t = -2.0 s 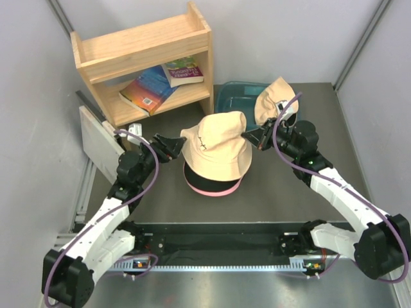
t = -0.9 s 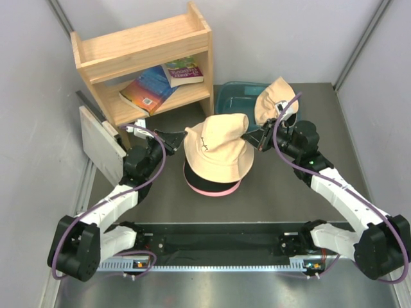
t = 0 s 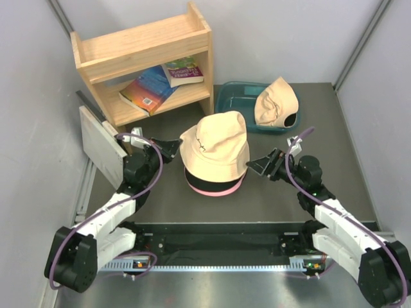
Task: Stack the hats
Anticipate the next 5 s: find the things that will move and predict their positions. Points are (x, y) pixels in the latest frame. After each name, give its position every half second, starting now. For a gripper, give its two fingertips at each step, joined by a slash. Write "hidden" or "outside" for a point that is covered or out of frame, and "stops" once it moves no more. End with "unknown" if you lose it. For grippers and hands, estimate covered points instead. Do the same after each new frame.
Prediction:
beige bucket hat with logo: (215, 148) (215, 148) (213, 148) (210, 158) (212, 156) (213, 154) (212, 153) (210, 153) (209, 155) (207, 158) (205, 161)
black bucket hat: (214, 162) (214, 162) (215, 162) (211, 164) (213, 161) (213, 159) (212, 157) (211, 158) (209, 158) (207, 161) (204, 164)
pink bucket hat: (214, 167) (214, 167) (215, 167) (211, 168) (213, 166) (213, 164) (211, 162) (210, 163) (208, 164) (206, 165) (203, 168)
robot's left gripper: (181, 140)/(181, 140) (179, 143)/(179, 143) (179, 146)/(179, 146) (178, 157)/(178, 157) (179, 161)/(179, 161) (192, 141)/(192, 141) (194, 138)/(194, 138) (193, 138)/(193, 138) (191, 138)/(191, 138) stops
robot's right gripper: (247, 162)/(255, 166) (244, 161)/(249, 164) (239, 165)/(239, 165) (238, 172)/(238, 172) (241, 188)/(241, 188) (255, 164)/(263, 167) (249, 148)/(254, 151) (242, 150)/(242, 150) (239, 159)/(239, 159) (237, 167)/(237, 167) (233, 173)/(233, 173)

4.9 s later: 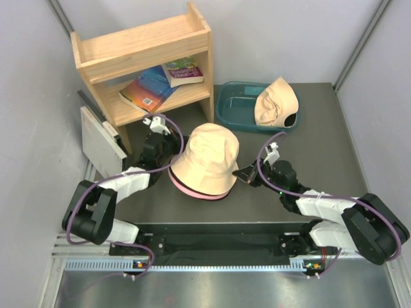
beige bucket hat with black lining: (276, 105) (276, 105) (276, 105) (276, 105) (276, 105) (272, 104) (239, 90) (210, 88) (205, 91) (215, 100) (212, 115)
robot's left gripper: (188, 137)/(188, 137) (185, 141)/(185, 141) (163, 134)/(181, 129) (144, 132)/(167, 130) (143, 143)/(167, 144) (138, 145)/(162, 144) (145, 135)/(168, 137) (175, 115)/(191, 120) (195, 107)/(211, 113) (199, 106)/(199, 106) (196, 124)/(196, 124)
robot's right gripper: (233, 173)/(233, 173) (230, 177)/(230, 177) (240, 164)/(254, 166) (277, 112)/(301, 115) (273, 116)/(291, 119) (272, 115)/(272, 115) (255, 73)/(255, 73) (213, 63)/(213, 63) (204, 70)/(204, 70) (219, 85)/(219, 85) (224, 117)/(224, 117)

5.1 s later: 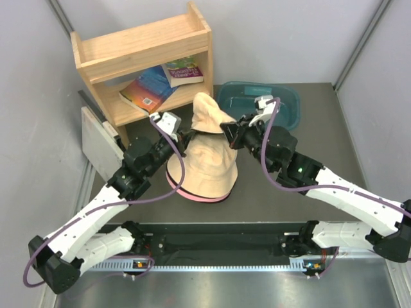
beige bucket hat with black lining: (211, 117) (210, 123) (208, 127) (206, 129) (207, 130) (208, 139) (209, 144) (212, 147) (211, 150) (208, 154) (209, 156)
robot's left gripper: (194, 128)/(194, 128) (191, 144)/(191, 144) (191, 147)/(191, 147) (191, 149)/(191, 149) (191, 150)/(191, 150) (187, 153)/(192, 157) (163, 162)/(176, 160) (186, 160)/(194, 156) (190, 155)/(190, 155) (181, 165)/(181, 165) (183, 170)/(183, 170)
robot's right gripper: (222, 124)/(222, 124) (217, 149)/(219, 148) (230, 143)/(247, 140) (218, 130)/(232, 123) (220, 130)/(220, 130) (227, 148)/(227, 148) (224, 160)/(224, 160) (220, 165)/(220, 165) (217, 167)/(217, 167) (220, 167)/(237, 161) (238, 169)/(250, 168)

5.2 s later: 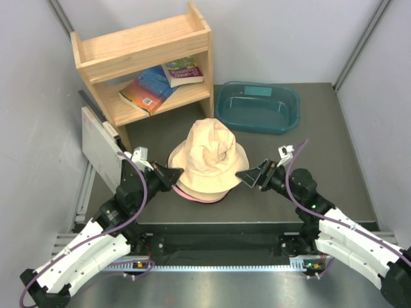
pink bucket hat: (202, 170) (202, 170) (202, 170) (202, 169) (203, 164) (204, 161) hidden hidden hidden hidden hidden
white binder: (103, 148) (103, 148) (103, 148) (103, 148) (103, 148) (103, 149) (103, 150) (103, 151) (100, 157) (95, 170) (93, 178)
robot's left gripper: (182, 170)/(182, 170) (181, 170)/(181, 170) (181, 169)/(181, 169) (181, 168)/(181, 168) (179, 163)/(179, 163) (175, 154)/(175, 154) (177, 147)/(177, 147) stops
robot's right gripper: (237, 173)/(246, 174) (241, 174)/(242, 175) (241, 169)/(241, 169) (243, 175)/(243, 175) (228, 185)/(228, 185) (229, 181)/(238, 185) (248, 151)/(259, 151) (237, 151)/(245, 149) (236, 152)/(236, 152) stops

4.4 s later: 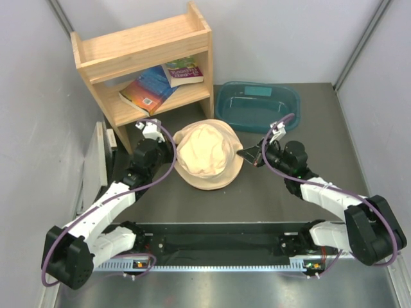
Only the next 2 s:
white binder: (96, 167) (93, 176) (92, 182) stops
robot's left gripper: (177, 145)/(177, 145) (177, 145)/(177, 145) (175, 146)/(178, 145) (149, 157)/(170, 152) (142, 159)/(163, 154)
robot's right gripper: (239, 151)/(239, 151) (239, 149)/(239, 149) (240, 148)/(240, 148) (252, 146)/(270, 148) (273, 140)/(294, 143)

